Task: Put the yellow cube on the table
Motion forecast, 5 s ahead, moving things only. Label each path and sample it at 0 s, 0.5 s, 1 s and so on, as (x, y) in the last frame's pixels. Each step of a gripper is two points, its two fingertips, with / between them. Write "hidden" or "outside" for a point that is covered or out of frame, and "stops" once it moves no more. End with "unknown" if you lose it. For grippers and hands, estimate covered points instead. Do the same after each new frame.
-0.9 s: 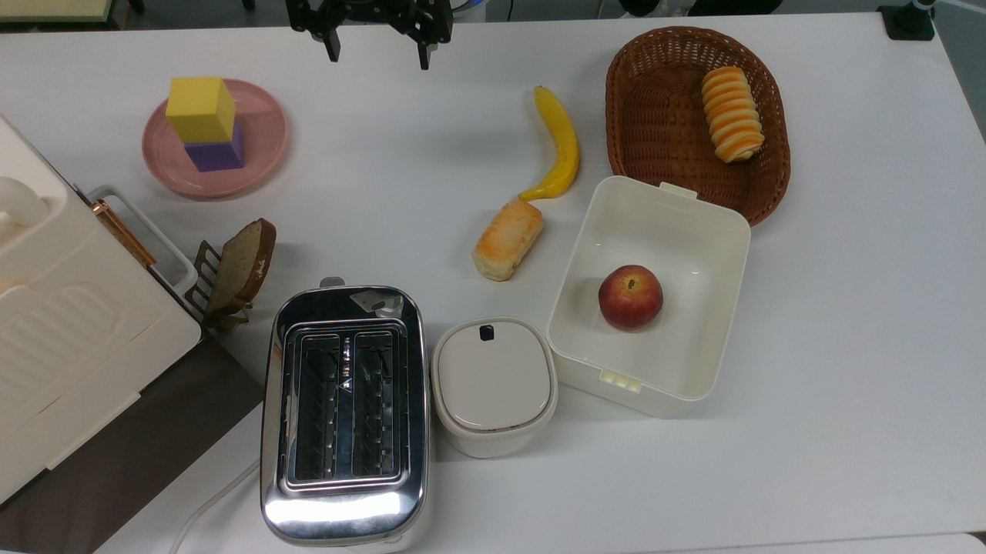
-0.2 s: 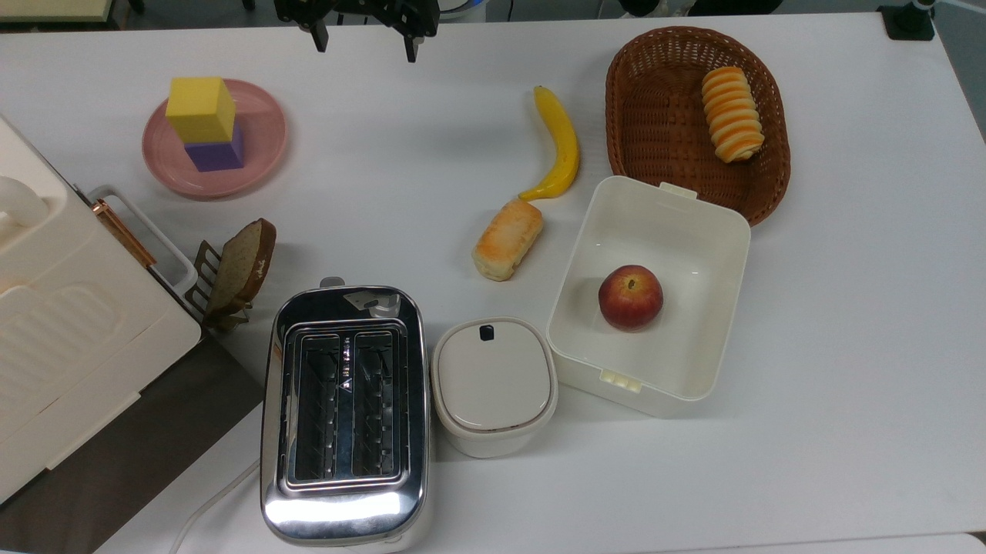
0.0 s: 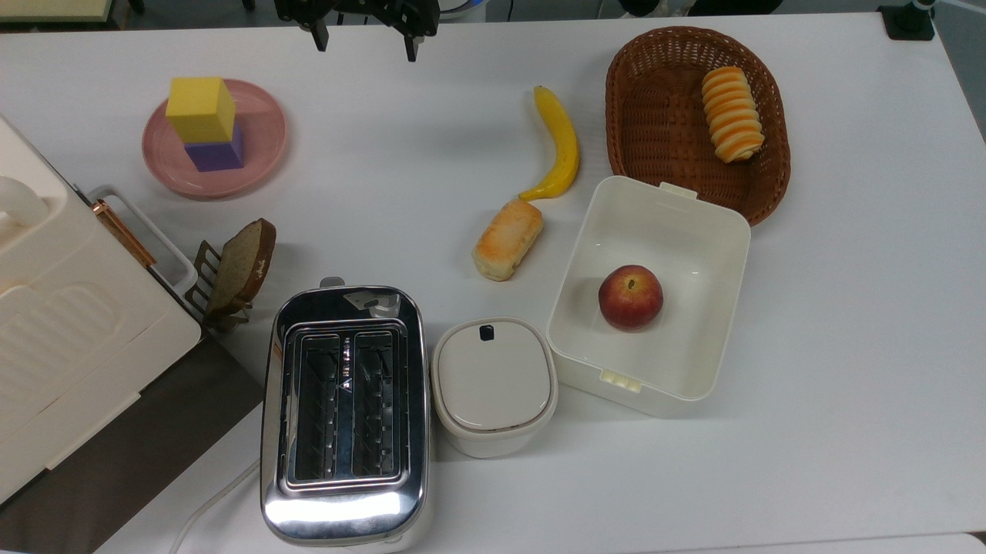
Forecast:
gripper: (327, 44)/(409, 53) (327, 44)/(409, 53) (339, 41)/(421, 49) (392, 51)/(473, 58) (420, 73)/(497, 81) (427, 121)/(498, 140) (432, 133)/(499, 160) (306, 94)/(381, 105) (193, 66)/(268, 71) (164, 81)/(235, 86) (173, 101)/(242, 105)

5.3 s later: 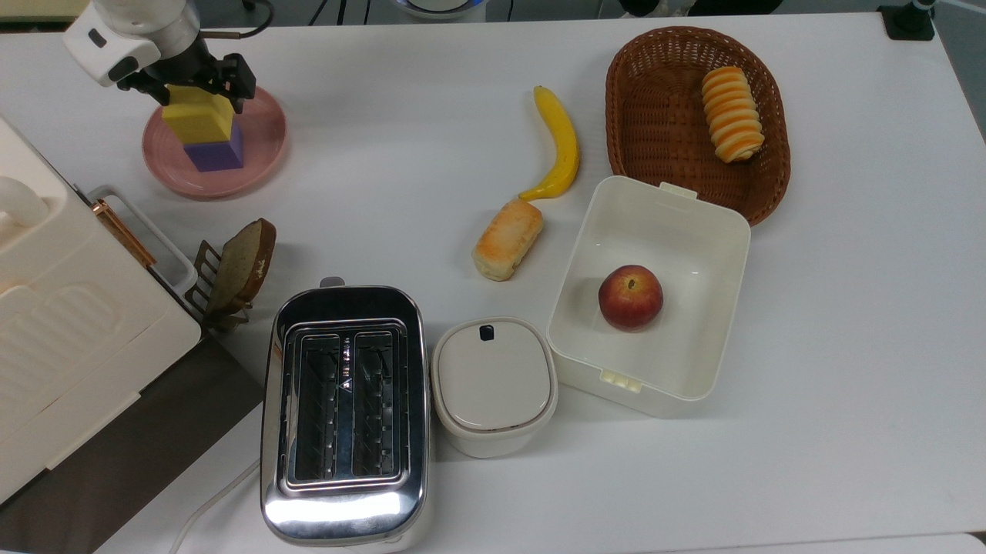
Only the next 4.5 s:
yellow cube: (199, 111) (199, 111) (200, 112) (200, 110) (200, 109) (198, 109) (297, 125) (399, 152) (397, 185) (397, 185)
gripper: (168, 102)/(237, 107) (169, 102)/(237, 107) (170, 103)/(238, 108) (163, 103)/(234, 108) (155, 97)/(225, 103) (168, 104)/(226, 108) (211, 80)/(257, 80) (389, 152)/(432, 158) (367, 150)/(436, 162) (300, 44)/(381, 57)

